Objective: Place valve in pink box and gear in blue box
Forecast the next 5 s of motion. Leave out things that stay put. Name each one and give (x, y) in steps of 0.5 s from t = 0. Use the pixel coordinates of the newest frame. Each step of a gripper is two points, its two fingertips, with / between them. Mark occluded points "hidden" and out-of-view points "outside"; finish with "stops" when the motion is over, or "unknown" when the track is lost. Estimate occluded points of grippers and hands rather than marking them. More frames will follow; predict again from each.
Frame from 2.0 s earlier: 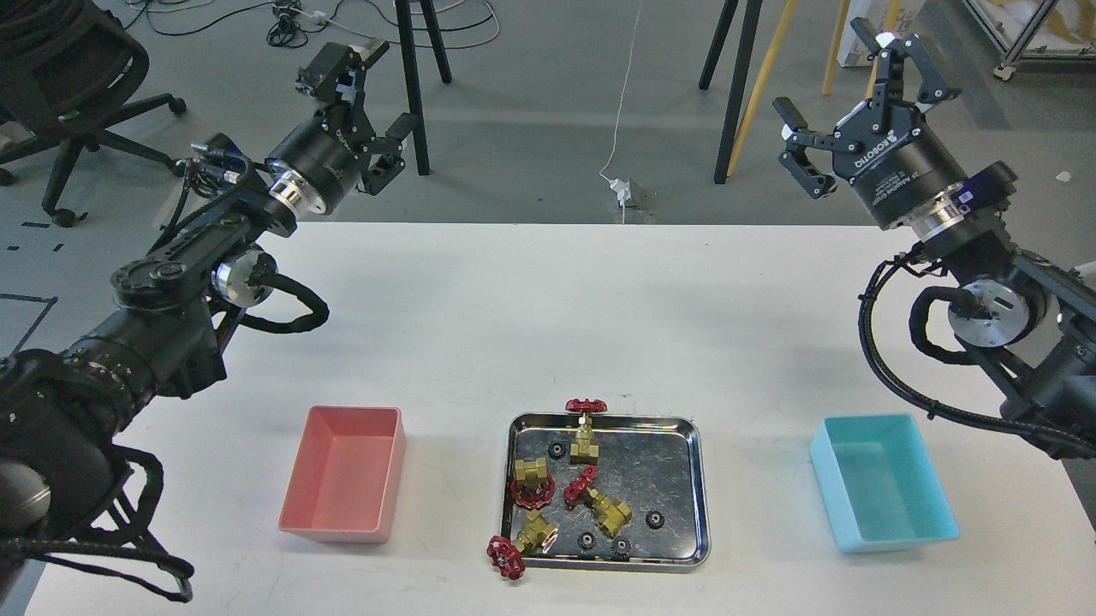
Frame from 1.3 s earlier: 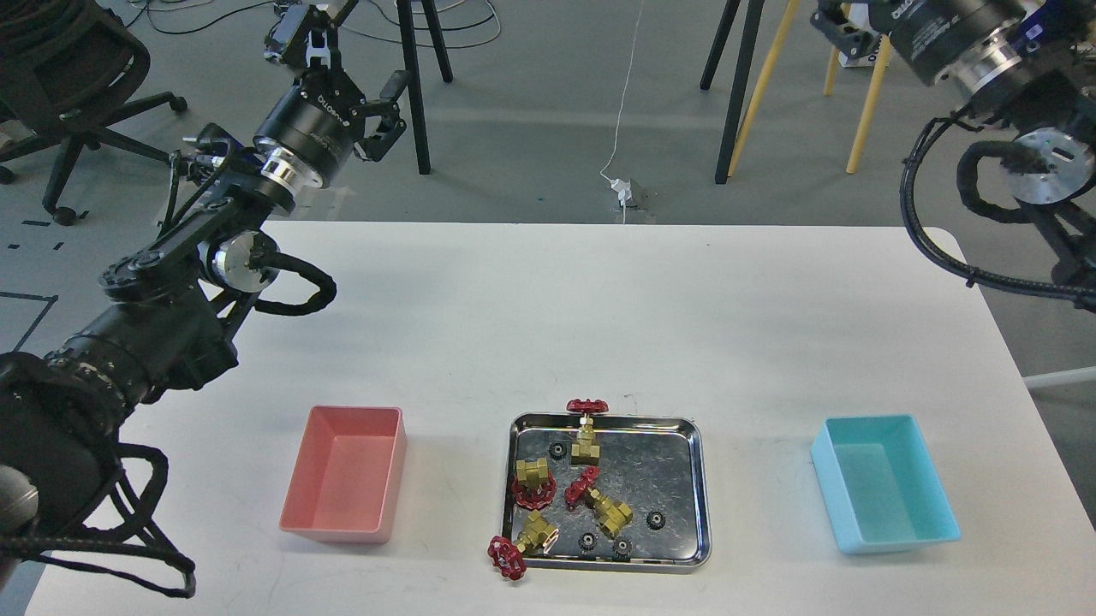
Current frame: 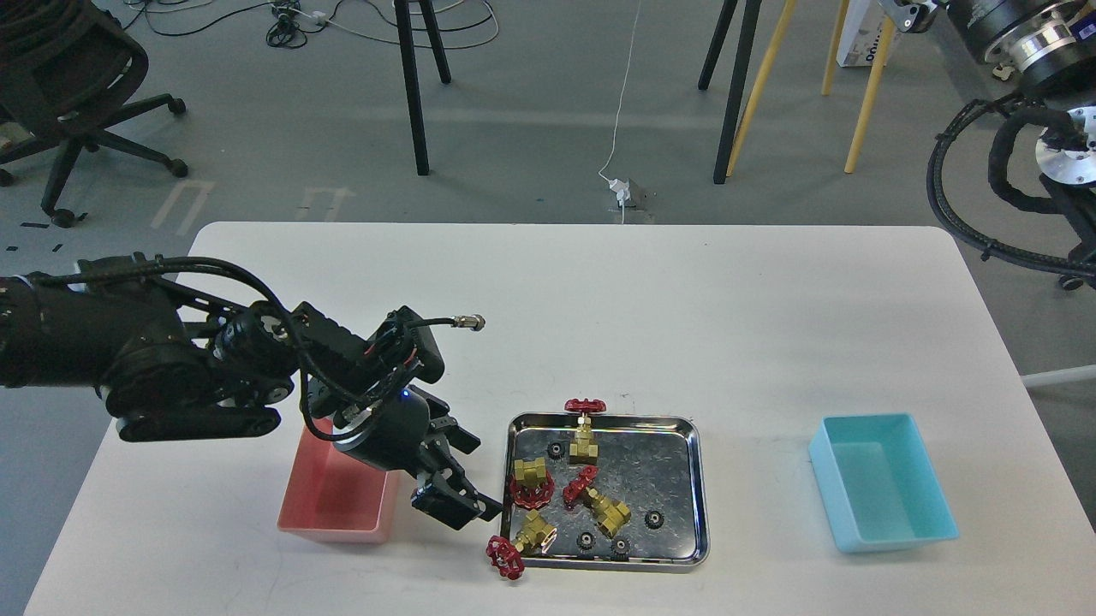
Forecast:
brass valve with red handwheel: (533, 483) (533, 483) (533, 483) (533, 483) (533, 483) (536, 484) (538, 472) (495, 435) (420, 396) (347, 435) (342, 458)
robot's left gripper: (483, 517)/(462, 457) (507, 503)/(485, 445) (522, 502)/(499, 446) (543, 507)/(523, 460) (544, 500)/(529, 466) (544, 481)/(540, 471) (546, 461)/(543, 454) (531, 417)/(527, 411) (433, 367)/(428, 362) (345, 419)/(340, 414) (334, 444)/(330, 438)

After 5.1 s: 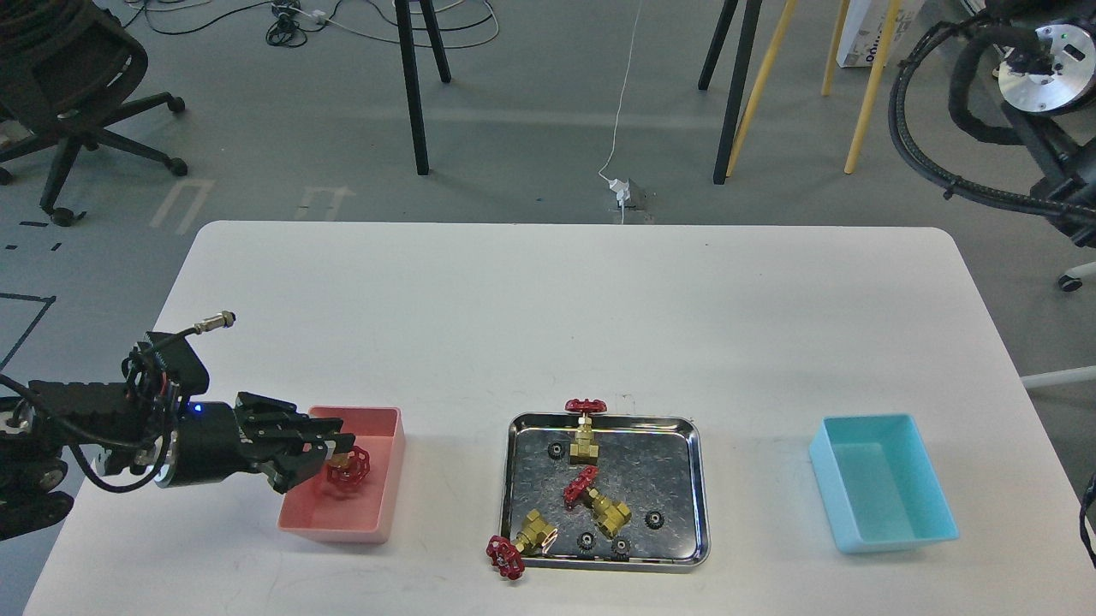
robot's left gripper: (340, 448)/(336, 442) (349, 456)/(343, 449) (353, 463)/(338, 446) (360, 410)/(331, 387) (436, 179)/(431, 221) (541, 130)/(553, 190) (549, 141)/(566, 201) (543, 152)/(560, 211) (548, 159)/(565, 217) stops
robot's right gripper: outside outside outside outside (642, 166)/(686, 188) (646, 492)/(680, 441) (657, 521)/(660, 475) (662, 533)/(661, 487) (655, 534)/(653, 490) (659, 535)/(658, 495) (662, 535)/(661, 499)

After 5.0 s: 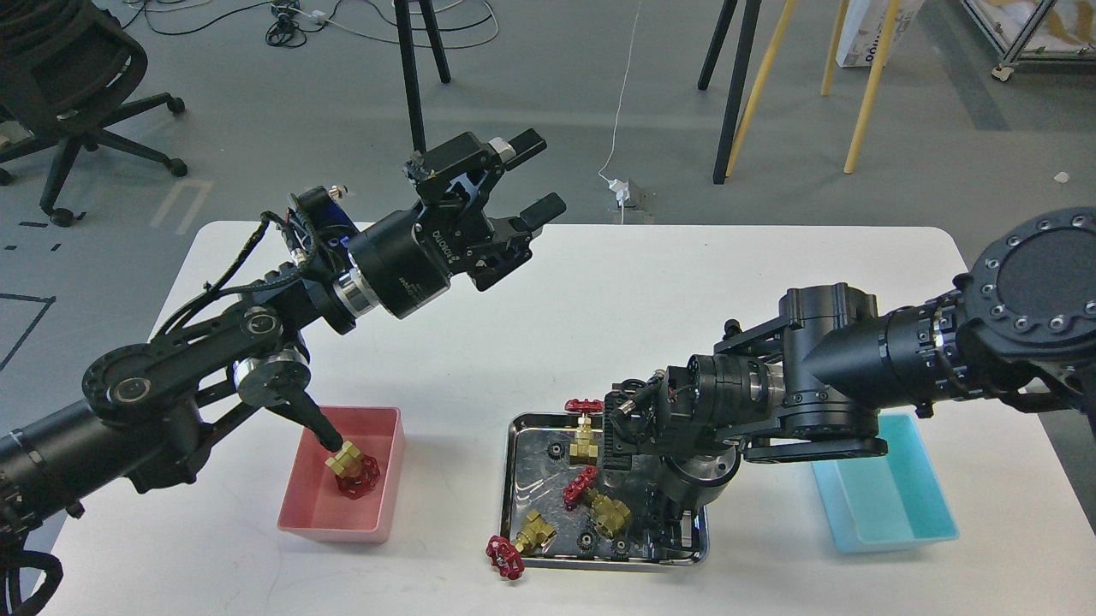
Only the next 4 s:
small black gear: (654, 518) (654, 518) (654, 518) (654, 518) (651, 500) (676, 407) (834, 383) (885, 456) (853, 469)
robot's left gripper: (545, 165)/(562, 223) (544, 168)/(560, 226) (542, 170)/(559, 228) (545, 173)/(562, 230) (547, 173)/(564, 231) (548, 175)/(565, 232) (569, 182)/(586, 239) (569, 189)/(585, 246) (534, 182)/(551, 237)
robot's right gripper: (662, 535)/(661, 499) (661, 534)/(661, 501) (661, 528)/(661, 508) (661, 526)/(661, 513) (652, 502)/(652, 489) (667, 393)/(669, 381) (847, 393)/(854, 382) (880, 477)/(906, 437) (779, 326)/(828, 313)

